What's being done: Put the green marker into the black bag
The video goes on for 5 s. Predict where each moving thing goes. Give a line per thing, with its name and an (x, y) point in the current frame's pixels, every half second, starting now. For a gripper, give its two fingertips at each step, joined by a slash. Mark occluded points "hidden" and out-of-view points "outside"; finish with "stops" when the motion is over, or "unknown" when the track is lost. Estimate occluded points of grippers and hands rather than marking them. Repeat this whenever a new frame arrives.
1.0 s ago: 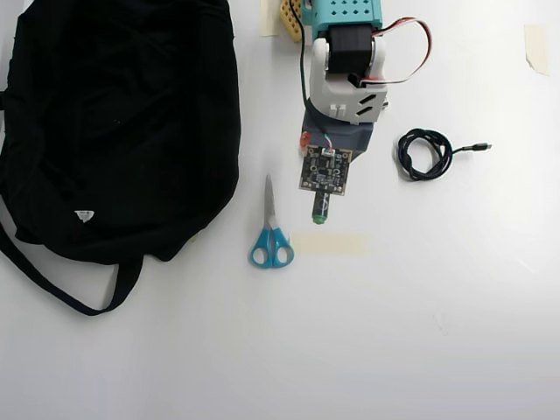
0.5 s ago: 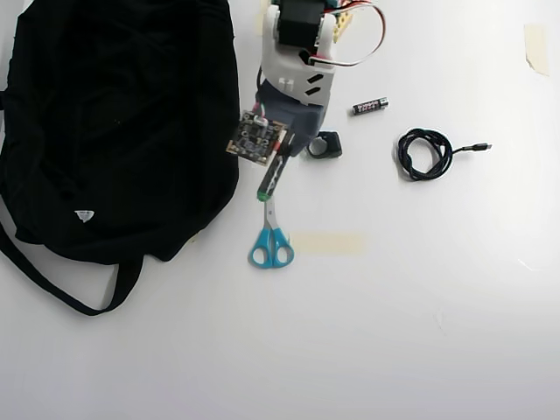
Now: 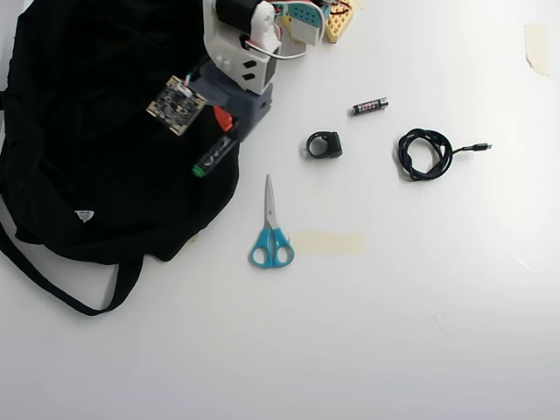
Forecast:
green-capped black marker: (233, 139) (197, 116) (162, 94) (134, 75) stops
gripper: (234, 147)/(227, 148) (134, 71)/(128, 68) (117, 66)/(94, 48) (165, 125)/(164, 125) (361, 146)/(361, 146) (351, 142)/(351, 142) (334, 133)/(334, 133) (320, 119)/(320, 119) (316, 104)/(315, 104) stops

